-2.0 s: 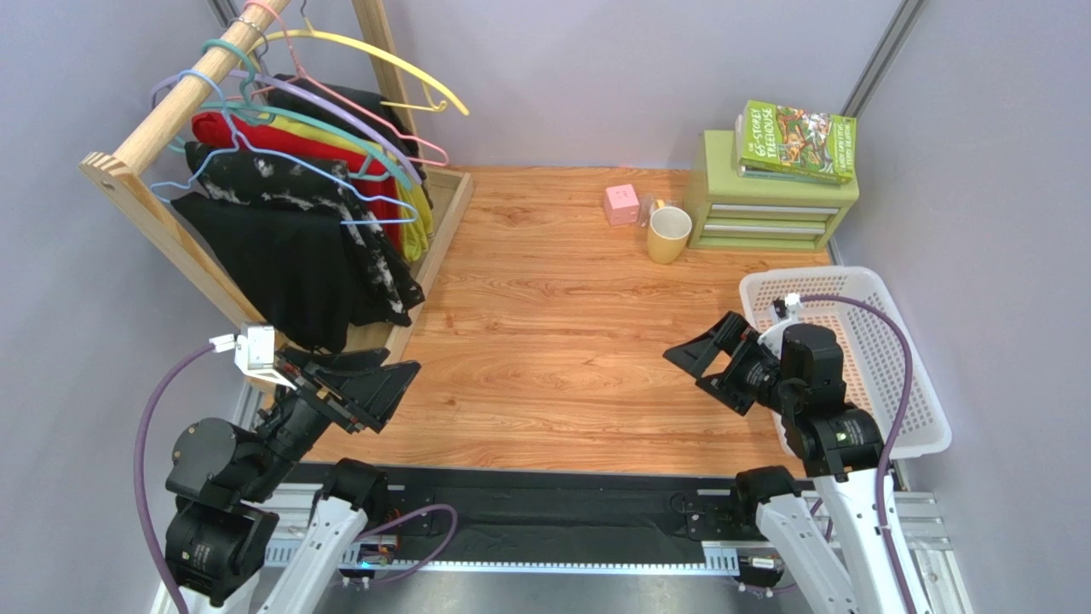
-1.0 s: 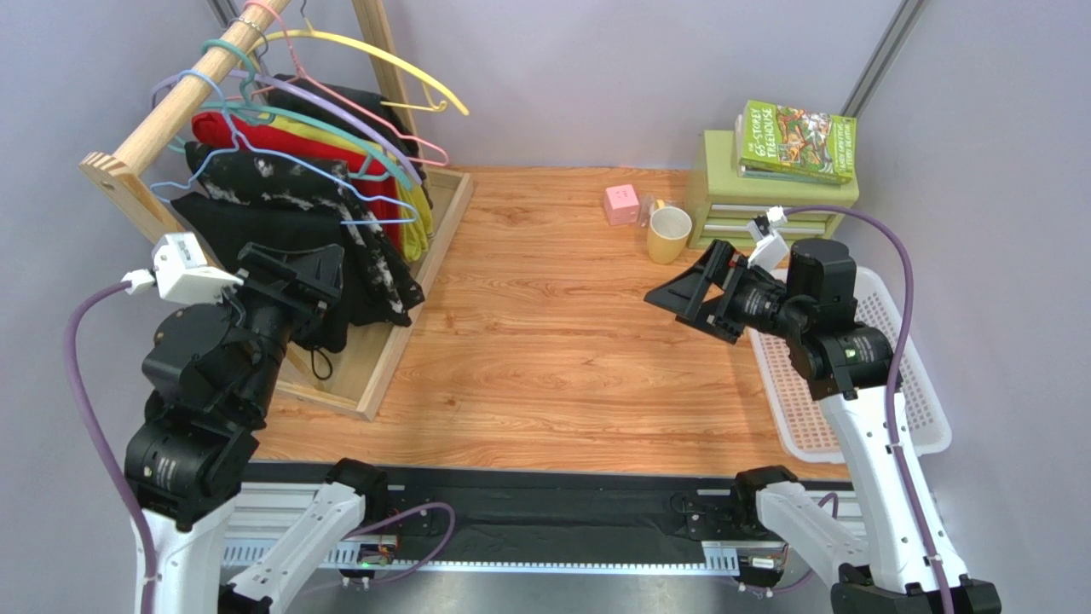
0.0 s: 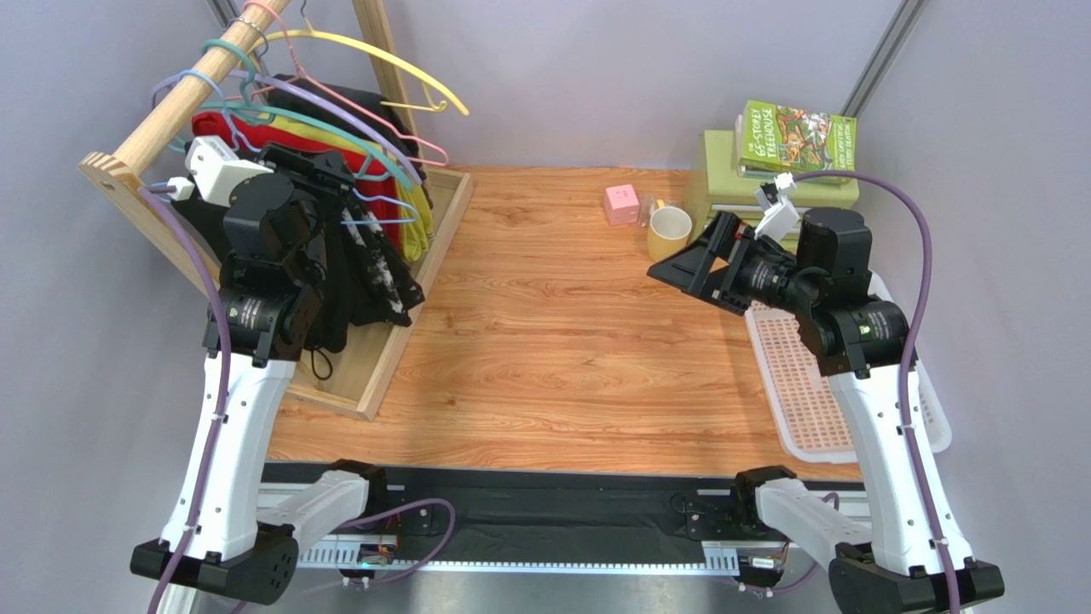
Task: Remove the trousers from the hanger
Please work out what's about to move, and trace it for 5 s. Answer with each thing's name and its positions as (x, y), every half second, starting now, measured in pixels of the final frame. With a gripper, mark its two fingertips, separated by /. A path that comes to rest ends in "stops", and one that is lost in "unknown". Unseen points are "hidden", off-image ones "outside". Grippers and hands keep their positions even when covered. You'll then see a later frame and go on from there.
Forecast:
light blue wire hanger: (280, 177) (280, 177) (280, 177) (280, 181) (265, 164) (272, 185) (305, 238) (354, 282) (364, 255) (372, 245) (372, 237)
black trousers: (281, 271) (281, 271) (281, 271) (281, 273) (268, 261) (281, 267) (336, 287) (399, 314) (418, 307) (418, 303) (424, 295)
robot's left gripper: (318, 179)/(336, 149) (313, 168)/(322, 146) (318, 154)/(320, 146) (321, 149)/(321, 149) (310, 132)/(310, 132) (320, 146)/(320, 146) (350, 217)/(350, 217) (409, 283)/(409, 283) (414, 242)/(414, 242) (419, 229)/(419, 229) (416, 226)/(416, 226)
robot's right gripper: (651, 266)/(679, 287) (653, 264)/(682, 284) (654, 267)/(684, 286) (654, 267)/(684, 286) (653, 267)/(683, 286) (649, 267)/(678, 287) (585, 299)/(623, 304) (527, 359)/(566, 337) (473, 359)/(519, 323) (430, 356)/(473, 317) (417, 336)/(457, 303)

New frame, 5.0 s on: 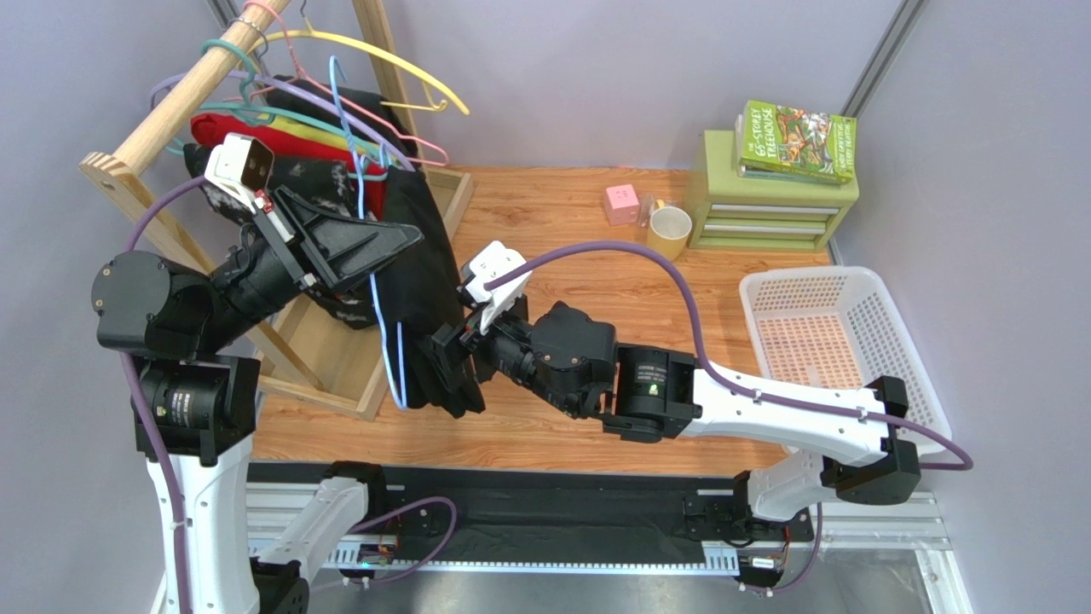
light blue wire hanger: (372, 237) (370, 237) (370, 237) (375, 243) (391, 231) (408, 218) (403, 226) (406, 232) (406, 225) (396, 202) (370, 181)
black trousers: (425, 295) (419, 287) (409, 275) (423, 273) (468, 260) (494, 279) (482, 265) (492, 242) (497, 263) (494, 266) (419, 225)
robot's left gripper: (416, 227)/(416, 227) (415, 226)/(415, 226) (415, 225)/(415, 225) (414, 247)/(414, 247) (416, 230)/(416, 230) (424, 207)/(424, 207) (427, 220)/(427, 220) (420, 252)/(420, 252) (417, 248)/(417, 248) (410, 198)/(410, 198) (405, 174)/(405, 174)
robot's right gripper: (416, 339)/(457, 304) (409, 320)/(455, 286) (408, 292)/(431, 276) (427, 263)/(427, 263) (470, 257)/(470, 257) (502, 288)/(502, 288) (483, 261)/(483, 261) (469, 238)/(469, 238) (492, 236)/(492, 236) (486, 297)/(500, 288) (429, 312)/(480, 268)

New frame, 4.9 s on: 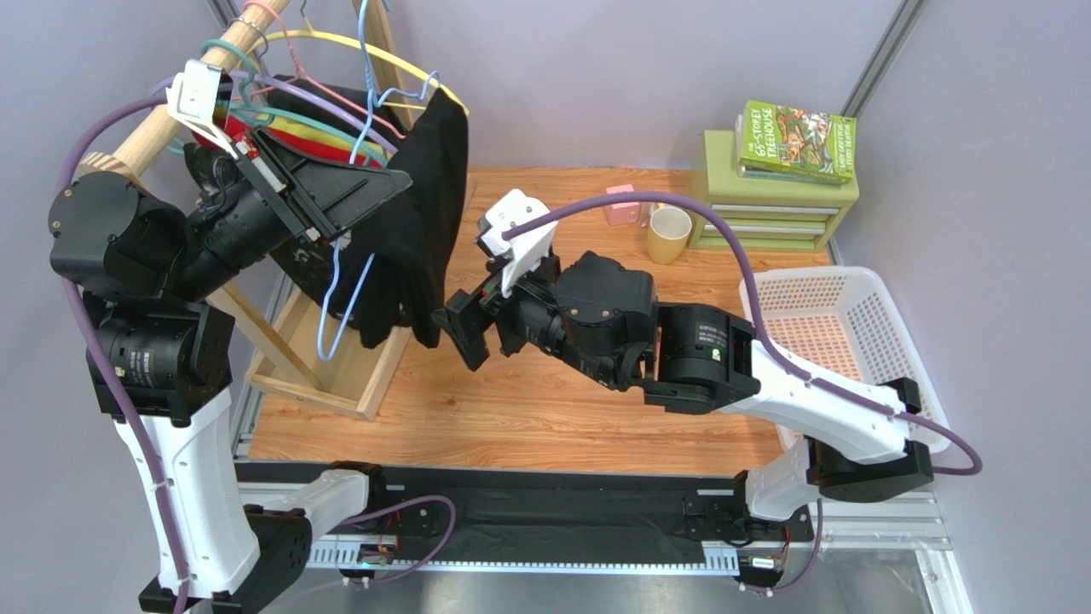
light blue wire hanger: (368, 181) (382, 181) (370, 176) (380, 177) (375, 176) (377, 174) (379, 173) (384, 171) (389, 188) stops
black trousers: (413, 225) (470, 227) (424, 217) (458, 217) (442, 215) (450, 213) (458, 217) (464, 214) (481, 239) (493, 240) (493, 243)
robot's right gripper: (434, 313)/(484, 271) (407, 300)/(455, 256) (439, 316)/(482, 274) (432, 304)/(480, 264) (448, 295)/(496, 262) (461, 280)/(512, 248) (477, 270)/(522, 239) (503, 245)/(503, 245) (523, 284)/(523, 284) (534, 267)/(534, 267) (531, 274)/(531, 274)

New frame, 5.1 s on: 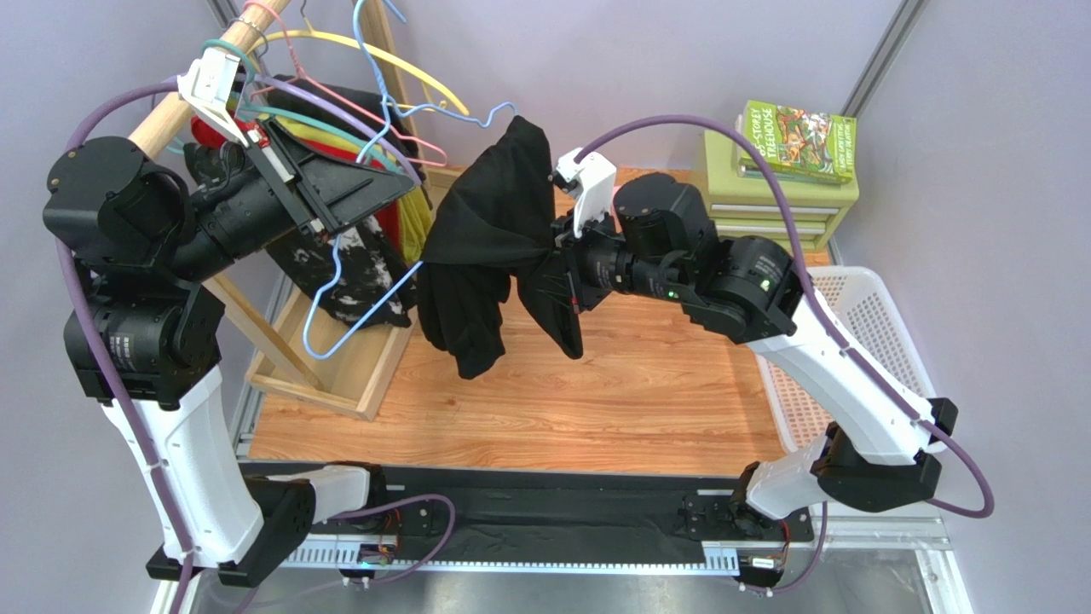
light blue wire hanger: (395, 184) (387, 172) (371, 159) (366, 157) (372, 156) (396, 159) (401, 164) (388, 173) (415, 245) (437, 315) (445, 354)
black trousers: (493, 244) (476, 230) (436, 214) (426, 211) (442, 214) (494, 212) (505, 229) (451, 200) (509, 296) (547, 377) (541, 389)
robot's left gripper: (408, 179)/(408, 179) (407, 164)/(407, 164) (400, 145)/(400, 145) (397, 146)/(397, 146) (397, 146)/(397, 146) (400, 148)/(400, 148) (407, 152)/(407, 152) (418, 169)/(418, 169) (423, 261)/(423, 261) (421, 359)/(421, 359) (430, 381)/(430, 381)
robot's right gripper: (533, 279)/(533, 279) (515, 264)/(528, 258) (455, 301)/(510, 262) (392, 288)/(450, 250) (450, 245)/(461, 239) (508, 240)/(509, 240) (509, 272)/(516, 266) (509, 311)/(558, 275) (578, 231)/(630, 205) (558, 291)/(579, 238) (502, 347)/(498, 318)

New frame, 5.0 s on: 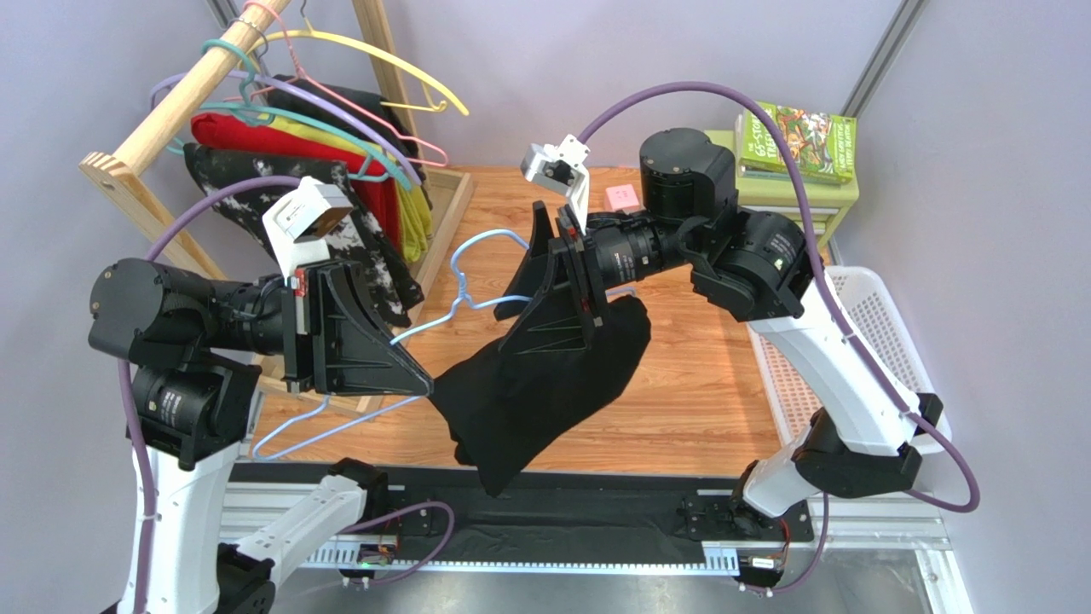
light blue wire hanger: (445, 353) (457, 370) (472, 384) (537, 342) (637, 275) (652, 250) (654, 243) (646, 237) stops
black trousers: (540, 387) (549, 429) (569, 441) (593, 475) (640, 388) (614, 339) (633, 340) (605, 332) (614, 336) (617, 338) (606, 334)
robot's left gripper: (430, 381)/(430, 381) (427, 404)/(427, 404) (432, 399)/(428, 402) (462, 241)/(467, 265) (491, 256)/(508, 283) (559, 282)/(580, 313) (638, 282)/(654, 300) (648, 290)/(660, 302) (629, 280)/(645, 291) (634, 280)/(650, 289) (637, 284)/(648, 289)
robot's right gripper: (502, 347)/(498, 318) (518, 359)/(510, 347) (521, 385)/(521, 385) (553, 359)/(553, 359) (643, 268)/(643, 268) (636, 231)/(636, 231) (639, 221)/(639, 221) (627, 213)/(627, 213) stops

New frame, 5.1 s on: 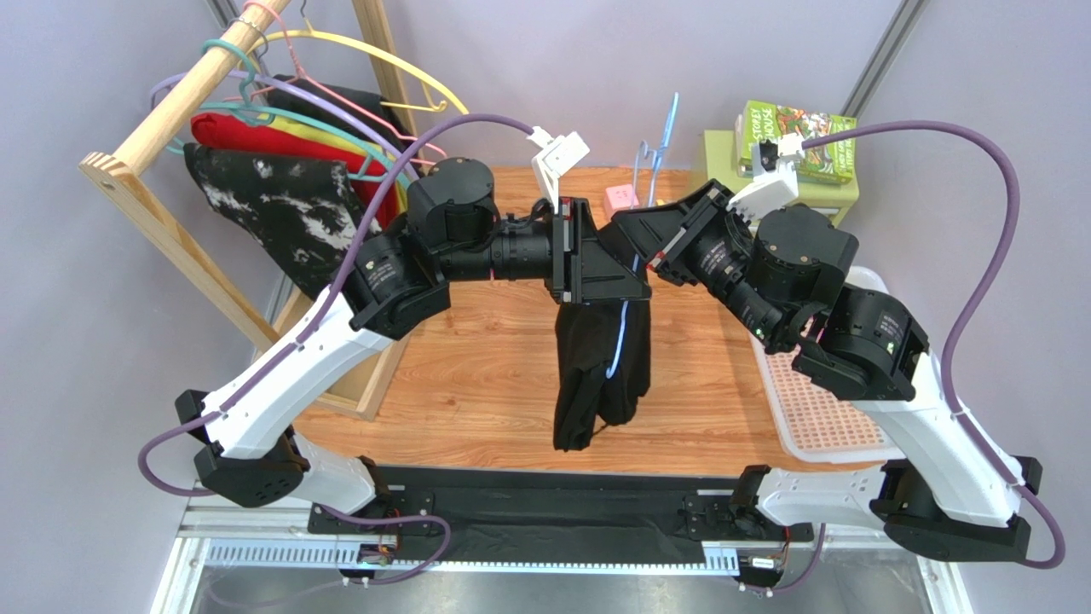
light blue wire hanger: (643, 237) (628, 231) (577, 179) (539, 128) (548, 114) (547, 111) (545, 107) (543, 105) (537, 104) (531, 113) (535, 121)
black trousers: (603, 333) (611, 328) (560, 281) (528, 238) (557, 234) (544, 233) (550, 231) (538, 229) (538, 224) (548, 226) (561, 235)
robot's left gripper: (645, 289)/(652, 293) (647, 288)/(647, 288) (608, 230)/(608, 230) (576, 157)/(576, 157) (581, 146)/(581, 146) (580, 141)/(580, 141) (576, 137)/(576, 137) (575, 135)/(575, 135) (570, 136)/(570, 136) (562, 138)/(562, 138) (562, 148)/(562, 148)
robot's right gripper: (618, 215)/(618, 215) (605, 212)/(606, 213) (652, 235)/(685, 246) (560, 305)/(606, 270) (563, 290)/(609, 258) (555, 294)/(603, 254) (576, 317)/(622, 277) (554, 306)/(602, 271) (557, 266)/(609, 235) (567, 242)/(623, 213) (557, 271)/(604, 231)

